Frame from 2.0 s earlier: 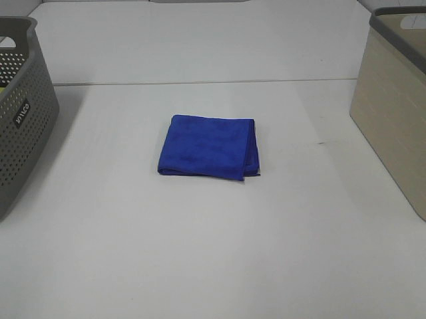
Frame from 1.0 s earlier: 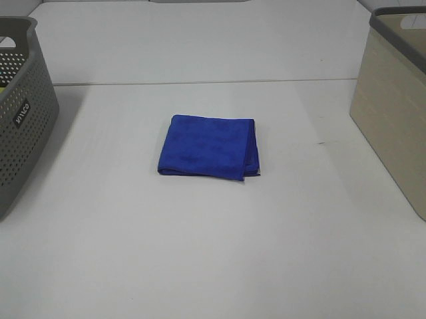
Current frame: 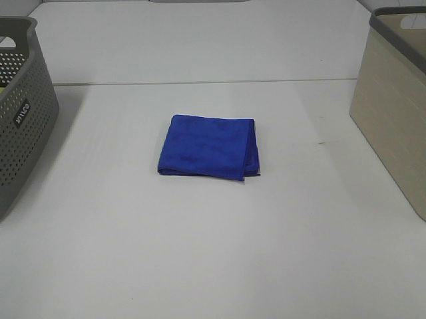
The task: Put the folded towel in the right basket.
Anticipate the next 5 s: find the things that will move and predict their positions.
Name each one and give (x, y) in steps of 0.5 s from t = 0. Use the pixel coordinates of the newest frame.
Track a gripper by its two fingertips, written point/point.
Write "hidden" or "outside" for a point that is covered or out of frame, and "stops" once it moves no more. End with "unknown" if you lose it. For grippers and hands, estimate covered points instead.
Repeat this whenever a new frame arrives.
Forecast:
folded blue towel: (209, 147) (209, 147) (209, 147) (209, 147) (209, 147) (209, 147) (209, 147) (209, 147) (209, 147) (209, 147) (194, 146)
black robot gripper: outside outside outside outside outside outside (238, 70)/(294, 96) (235, 96)/(288, 115) (231, 130)/(279, 139) (228, 139)/(274, 148) (217, 143)/(246, 149)

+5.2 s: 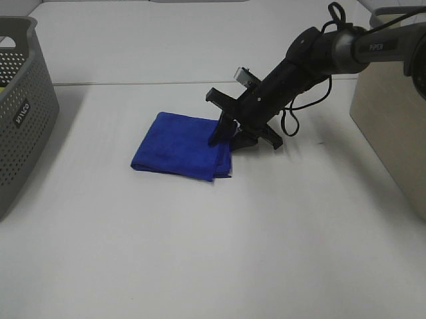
folded blue towel: (185, 146) (242, 104) (298, 63) (367, 31) hidden hidden hidden hidden hidden hidden hidden

